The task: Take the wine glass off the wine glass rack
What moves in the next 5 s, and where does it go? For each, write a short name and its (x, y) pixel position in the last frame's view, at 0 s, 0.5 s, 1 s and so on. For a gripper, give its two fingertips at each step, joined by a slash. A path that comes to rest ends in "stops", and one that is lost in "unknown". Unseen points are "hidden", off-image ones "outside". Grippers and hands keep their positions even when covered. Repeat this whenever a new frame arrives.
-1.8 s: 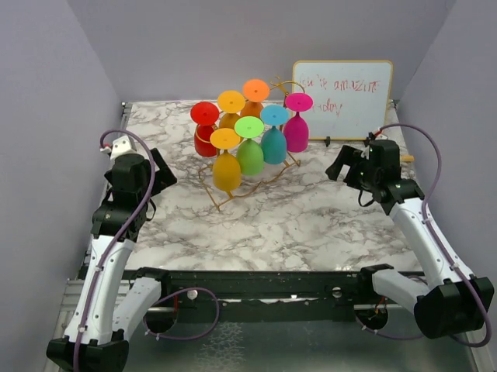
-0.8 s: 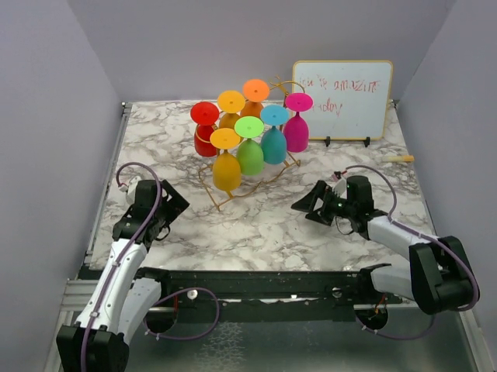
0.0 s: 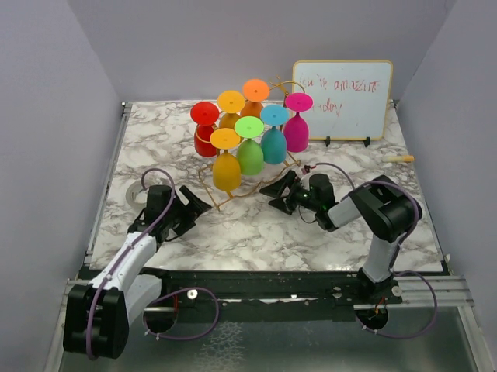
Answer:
yellow wine glass: (226, 161) (225, 158) (225, 155) (226, 153) (226, 153) (226, 153) (226, 153) (226, 153) (225, 153) (225, 151) (226, 147)
robot's left gripper: (196, 221)/(210, 205) (203, 206)/(216, 193) (208, 187)/(220, 175) (202, 196)/(216, 182) (193, 199)/(209, 185) (177, 187)/(199, 176) (161, 185)/(187, 177) (157, 187)/(184, 178) stops
robot's right gripper: (261, 190)/(269, 201) (255, 169)/(261, 182) (254, 164)/(260, 178) (265, 178)/(273, 192) (278, 173)/(289, 183) (260, 166)/(267, 169) (250, 146)/(258, 153) (236, 140)/(243, 146) (232, 130)/(237, 135) (231, 129)/(233, 131) (232, 129)/(233, 130)

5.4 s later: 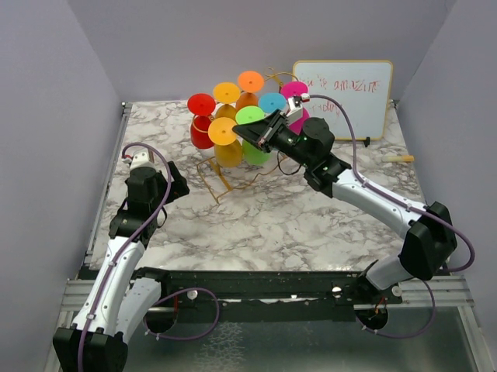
yellow wine glass: (226, 144) (226, 145) (225, 146) (226, 151) (244, 165) (262, 179) (279, 192) (274, 200) (264, 209) (259, 212) (257, 210)
robot's left gripper: (158, 188)/(184, 179) (160, 189)/(186, 180) (163, 189)/(189, 182) (164, 190)/(190, 183) (159, 194)/(185, 185) (171, 190)/(196, 184) (203, 198)/(222, 197) (218, 199)/(230, 199) (242, 210)/(247, 211) (253, 211)/(254, 211) (254, 210)/(254, 210)
robot's right gripper: (234, 128)/(234, 128) (237, 129)/(237, 129) (239, 129)/(239, 130) (238, 132)/(239, 133) (243, 144)/(243, 144) (257, 180)/(257, 180) (283, 185)/(283, 185) (276, 194)/(276, 194) (267, 202)/(268, 202) (265, 206)/(265, 206) (263, 207)/(265, 206)

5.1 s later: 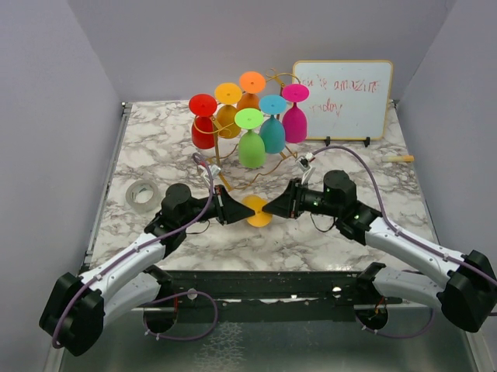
yellow wine glass: (257, 210) (259, 207) (260, 205) (261, 205) (262, 206) (261, 205) (261, 202) (259, 211) (257, 215) (258, 216) (262, 220)
robot's left gripper: (255, 210)/(255, 210) (256, 208)/(256, 208) (257, 210)/(257, 210) (259, 213)/(260, 218) (263, 215)/(264, 219) (261, 219)/(263, 222) (263, 219)/(263, 220) (261, 230)/(261, 230) (253, 241)/(253, 241) (247, 248)/(247, 248) (248, 256)/(248, 256)
robot's right gripper: (263, 208)/(265, 207) (261, 217)/(264, 213) (268, 210)/(269, 209) (273, 213)/(273, 212) (273, 214)/(273, 214) (273, 213)/(273, 213) (272, 212)/(272, 212) (276, 206)/(282, 199) (275, 185)/(291, 181) (283, 177)/(298, 177) (287, 186)/(286, 183)

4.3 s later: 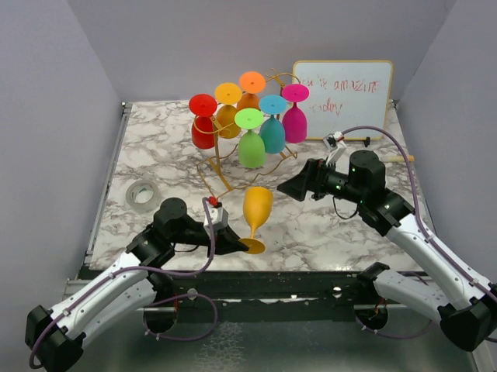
yellow wine glass: (256, 215) (260, 219) (264, 223) (267, 225) (269, 226) (272, 227) (273, 229) (270, 227) (269, 220) (286, 201) (311, 182)
robot's left gripper: (249, 248)/(249, 248) (248, 253)/(248, 253) (249, 257)/(248, 257) (249, 259)/(249, 259) (247, 261)/(247, 261) (249, 259)/(249, 259) (248, 258)/(248, 258) (249, 253)/(246, 259) (253, 238)/(241, 270) (244, 221)/(243, 255) (228, 202)/(244, 226)
robot's right gripper: (279, 185)/(295, 182) (285, 183)/(288, 183) (285, 189)/(283, 186) (280, 205)/(276, 200) (281, 208)/(276, 205) (281, 211)/(278, 210) (282, 213)/(281, 213) (280, 213)/(280, 213) (277, 208)/(277, 207) (282, 196)/(282, 196) (310, 175)/(310, 175)

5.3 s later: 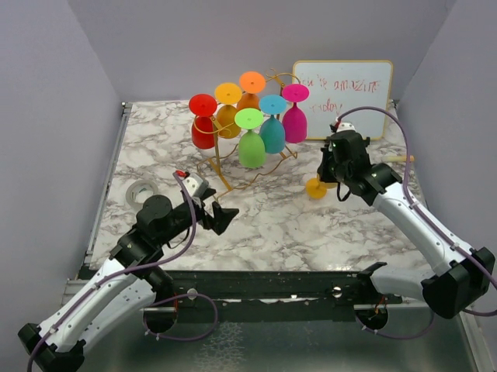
yellow wine glass: (326, 175) (330, 168) (328, 163) (327, 157) stops
robot's left gripper: (217, 191)/(238, 209) (209, 193)/(233, 207) (207, 192)/(232, 206) (205, 192)/(230, 205) stops
robot's right gripper: (320, 170)/(321, 170) (321, 167)/(321, 167) (318, 156)/(318, 156) (316, 149)/(316, 149) (314, 149)/(318, 149) (313, 146)/(318, 146) (313, 139)/(323, 139) (282, 149)/(292, 151) (272, 138)/(278, 142) (256, 129)/(262, 136) (257, 121)/(260, 127)

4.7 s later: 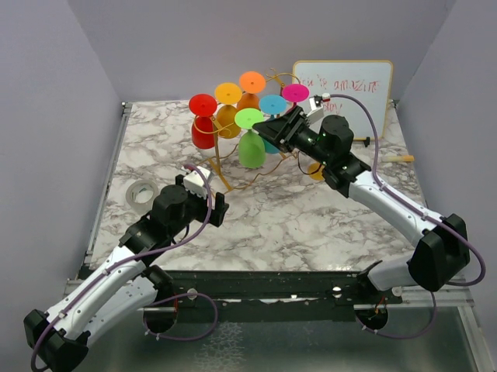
green wine glass: (251, 139) (250, 139) (249, 139) (249, 139) (250, 138) (245, 134) (244, 134) (246, 134) (249, 139) (251, 145) (257, 166)
robot's right gripper: (254, 125)/(259, 132) (258, 118)/(261, 124) (255, 117)/(257, 121) (256, 117)/(256, 120) (257, 118)/(257, 120) (257, 120)/(257, 121) (259, 120)/(259, 121) (262, 121)/(262, 121) (263, 124)/(263, 124) (267, 130)/(267, 130) (269, 157)/(270, 157)

